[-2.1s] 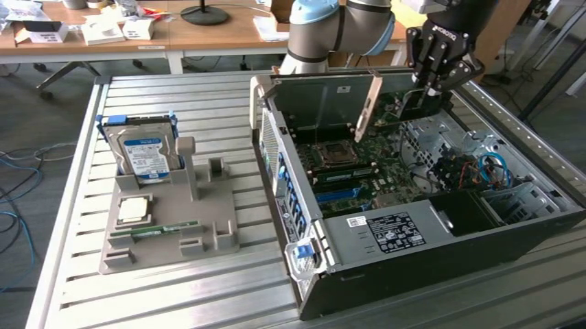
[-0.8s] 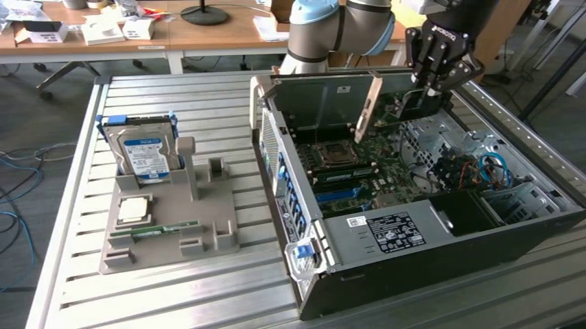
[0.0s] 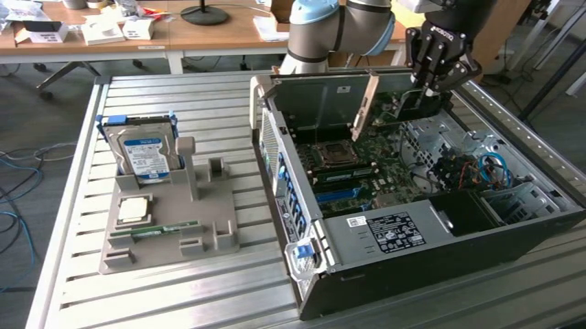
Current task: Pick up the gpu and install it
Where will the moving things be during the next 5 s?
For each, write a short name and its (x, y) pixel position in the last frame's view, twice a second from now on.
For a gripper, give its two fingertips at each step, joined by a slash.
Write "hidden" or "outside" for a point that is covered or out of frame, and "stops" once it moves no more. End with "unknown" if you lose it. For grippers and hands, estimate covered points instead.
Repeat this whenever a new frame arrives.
graphics card with metal bracket: (400, 105) (400, 105) (399, 105) (399, 106) (398, 107) (397, 107) (396, 108) (394, 110) (391, 112) (389, 114) (387, 116)
gripper: (415, 98)/(421, 103) (414, 98)/(421, 103) (414, 98)/(420, 104) (414, 98)/(420, 103) (414, 98)/(420, 103) (413, 98)/(419, 104) (412, 101)/(417, 107) (408, 105)/(414, 111) (406, 107)/(412, 113) (404, 109)/(410, 115) (401, 111)/(406, 117)

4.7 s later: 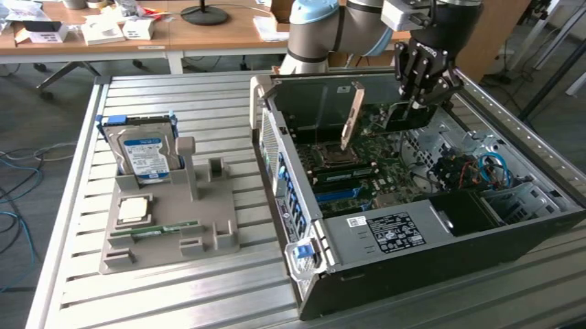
graphics card with metal bracket: (388, 115) (386, 117) (384, 119) (381, 121) (379, 123) (378, 125) (379, 126) (379, 127) stops
gripper: (403, 110)/(408, 116) (399, 112)/(404, 118) (396, 115)/(401, 121) (392, 118)/(397, 124) (392, 119)/(397, 125) (392, 119)/(396, 125) (393, 121)/(398, 127) stops

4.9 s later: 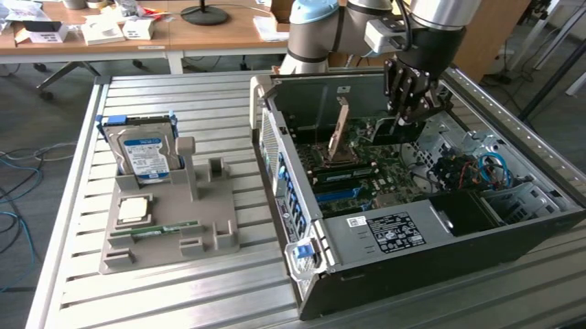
graphics card with metal bracket: (376, 131) (376, 131) (375, 132) (375, 134) (374, 137) (372, 140) (371, 143) (370, 145) (368, 147) (367, 149) (365, 151)
gripper: (391, 125)/(396, 131) (391, 124)/(395, 131) (390, 126)/(395, 132) (391, 128)/(396, 134) (390, 130)/(395, 137) (389, 133)/(394, 139) (388, 136)/(392, 142) (386, 139)/(390, 145) (384, 142)/(389, 148) stops

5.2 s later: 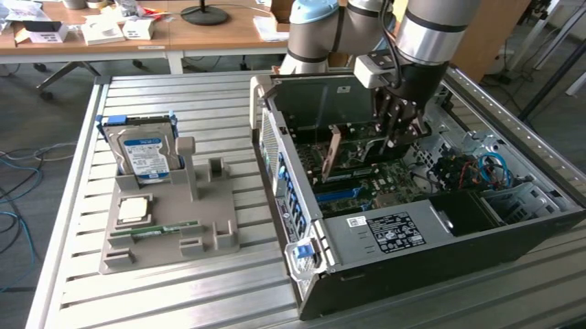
graphics card with metal bracket: (364, 152) (362, 153) (361, 155) (360, 155) (359, 156) (357, 158) (357, 158) (356, 159) (353, 161) (351, 163) (349, 165)
gripper: (380, 145)/(385, 151) (378, 146)/(382, 153) (377, 148)/(381, 154) (376, 149)/(381, 155) (376, 150)/(380, 156) (375, 152)/(379, 158) (375, 152)/(379, 158) (374, 152)/(378, 159) (371, 154)/(375, 161) (368, 158)/(372, 164) (365, 160)/(369, 167)

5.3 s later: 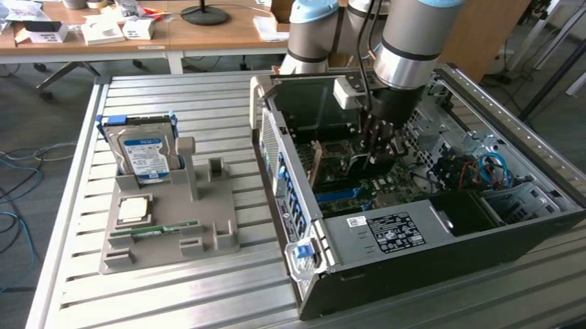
graphics card with metal bracket: (348, 165) (348, 167) (347, 168) (346, 169) (345, 170) (343, 171) (343, 172) (341, 172) stops
gripper: (365, 160)/(369, 167) (366, 161)/(369, 168) (366, 164)/(369, 171) (365, 164)/(369, 171) (363, 165)/(367, 171) (361, 165)/(364, 172) (360, 166)/(364, 173) stops

